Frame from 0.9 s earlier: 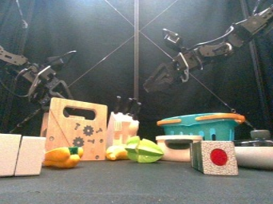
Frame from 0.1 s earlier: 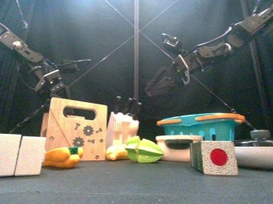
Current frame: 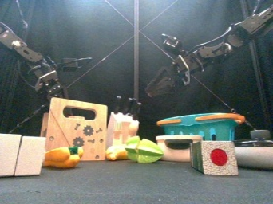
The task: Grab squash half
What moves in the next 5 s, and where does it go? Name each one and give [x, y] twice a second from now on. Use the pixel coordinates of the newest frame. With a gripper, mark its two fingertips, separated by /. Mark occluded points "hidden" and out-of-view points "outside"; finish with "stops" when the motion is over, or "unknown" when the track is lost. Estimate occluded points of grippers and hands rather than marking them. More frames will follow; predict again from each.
robot's left gripper: [68, 114]/[70, 111] [70, 118]/[81, 106] [67, 116]/[82, 101] [66, 126]/[86, 114] [60, 134]/[82, 124] [61, 139]/[84, 132] [55, 139]/[78, 134] [55, 131]/[79, 127] [54, 141]/[79, 138] [53, 146]/[78, 143] [54, 147]/[77, 145]
robot's right gripper: [148, 85]/[151, 90] [148, 87]/[151, 92] [149, 89]/[151, 93] [149, 90]/[152, 95] [150, 91]/[152, 95] [150, 91]/[152, 95] [150, 91]/[152, 95] [150, 91]/[152, 95] [148, 97]/[150, 100] [148, 97]/[150, 100] [148, 99]/[150, 103]

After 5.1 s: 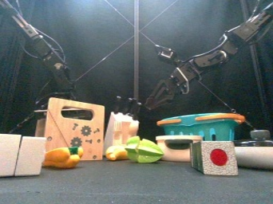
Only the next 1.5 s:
robot's left gripper: [54, 147]/[77, 145] [55, 146]/[74, 146] [58, 140]/[74, 138] [52, 129]/[68, 127]
robot's right gripper: [147, 99]/[149, 103] [149, 94]/[152, 98] stops

